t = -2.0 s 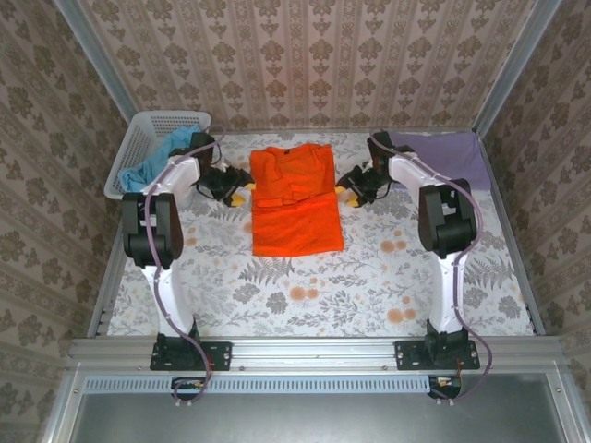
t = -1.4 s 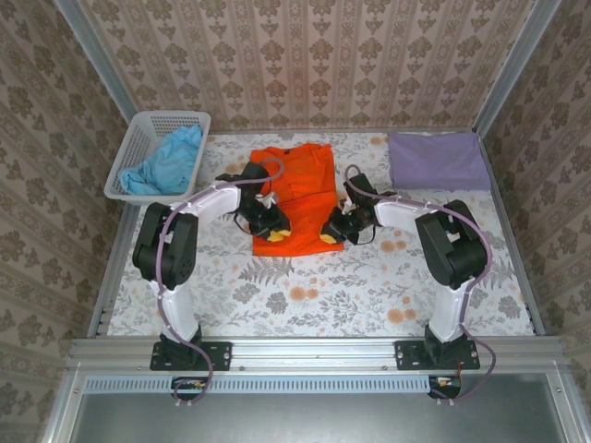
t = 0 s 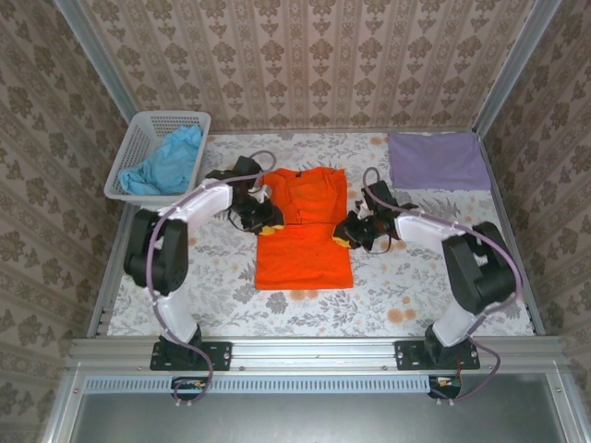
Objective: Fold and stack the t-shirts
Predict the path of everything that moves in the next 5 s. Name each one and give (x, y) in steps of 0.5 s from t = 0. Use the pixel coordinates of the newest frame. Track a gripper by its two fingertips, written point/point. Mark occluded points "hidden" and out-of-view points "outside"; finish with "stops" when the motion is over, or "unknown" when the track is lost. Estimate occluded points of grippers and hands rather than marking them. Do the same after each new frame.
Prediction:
orange t-shirt: (303, 228) (302, 227) (302, 227) (301, 227) (301, 227) (301, 227) (301, 227) (308, 245) (310, 256) (311, 235) (311, 227)
robot's left gripper: (274, 231)/(281, 228) (265, 231)/(272, 226) (258, 228)/(274, 218) (237, 214)/(258, 203) (242, 266)/(263, 257) (248, 287)/(263, 281) (258, 285)/(258, 285) (263, 299)/(263, 299) (265, 299)/(265, 299) (275, 239)/(275, 239) (278, 199)/(278, 199)
robot's right gripper: (333, 238)/(336, 241) (334, 233)/(335, 234) (336, 226)/(345, 235) (390, 219)/(401, 234) (354, 274)/(367, 281) (336, 277)/(348, 281) (343, 280)/(343, 280) (347, 301)/(348, 301) (352, 308)/(353, 308) (352, 258)/(352, 258) (347, 208)/(348, 208)

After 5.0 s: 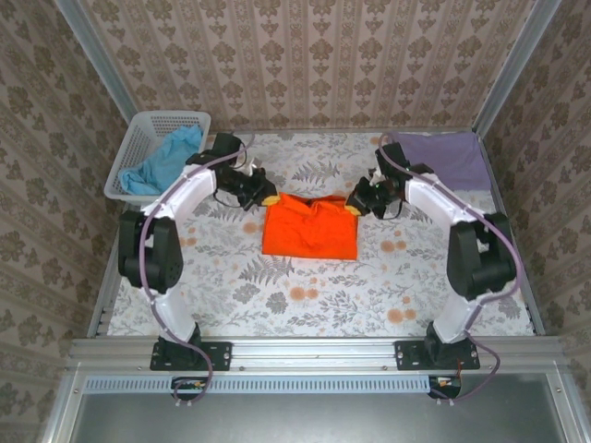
orange t-shirt: (311, 227) (310, 220) (310, 220) (310, 232) (309, 250) (309, 251) (309, 250) (309, 249) (309, 249) (309, 248) (298, 246)
robot's left gripper: (278, 199)/(278, 199) (265, 176)/(277, 160) (290, 206)/(298, 202) (286, 245)/(293, 244) (267, 260)/(283, 257) (261, 221)/(277, 218) (264, 228)/(266, 228) (258, 230)/(261, 229) (249, 211)/(266, 207) (285, 246)/(292, 244) (268, 242)/(286, 235)
robot's right gripper: (347, 208)/(348, 209) (358, 185)/(369, 197) (330, 220)/(333, 222) (332, 249)/(333, 250) (335, 255)/(347, 261) (332, 205)/(345, 208) (343, 218)/(344, 218) (348, 220)/(351, 221) (357, 204)/(365, 208) (332, 238)/(338, 242) (339, 234)/(350, 242)

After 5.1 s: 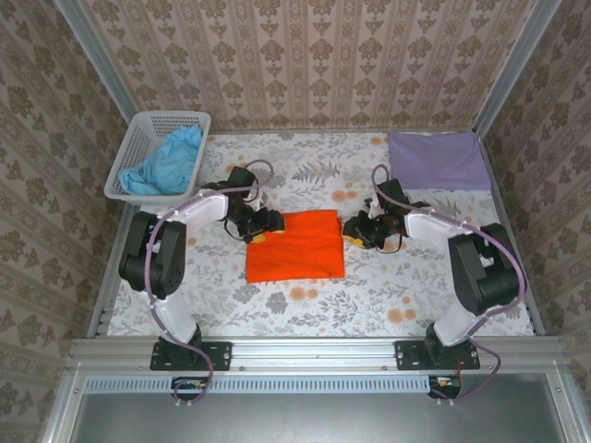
orange t-shirt: (295, 246) (295, 246) (294, 246) (294, 246) (294, 246) (295, 246) (300, 239) (322, 212) (358, 178) (398, 155) (418, 144)
robot's left gripper: (266, 239)/(282, 232) (306, 264)/(306, 264) (277, 279)/(288, 280) (247, 229)/(277, 224) (213, 227)/(246, 219) (205, 232)/(238, 227) (205, 234)/(238, 229) stops
robot's right gripper: (342, 236)/(349, 241) (317, 271)/(318, 271) (314, 272)/(319, 275) (330, 251)/(351, 255) (334, 235)/(356, 240) (326, 239)/(343, 242) (331, 235)/(331, 235) (359, 190)/(359, 190) (382, 154)/(382, 154) (412, 132)/(412, 132) (430, 118)/(431, 118)

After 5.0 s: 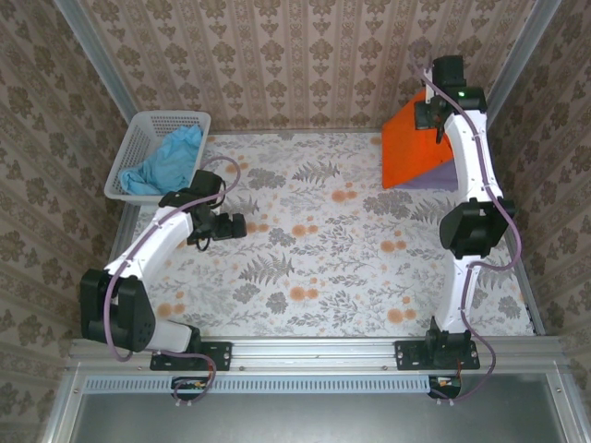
orange t-shirt: (418, 144) (427, 153) (431, 159) stops
robot's left gripper: (205, 237)/(238, 232) (206, 239)/(238, 235) (206, 241)/(239, 238) (209, 237)/(242, 235) (203, 226)/(237, 224) (169, 225)/(207, 218) (139, 245)/(175, 232) (148, 253)/(181, 243) (155, 231)/(188, 223) (173, 216)/(205, 213) (178, 213)/(209, 212)
robot's right gripper: (430, 118)/(431, 118) (448, 129)/(449, 129) (467, 135)/(485, 139) (457, 114)/(490, 123) (435, 124)/(473, 130) (402, 169)/(437, 176) (408, 215)/(441, 223) (402, 220)/(436, 222) (399, 201)/(430, 203) (397, 211)/(428, 211) (400, 199)/(431, 201)

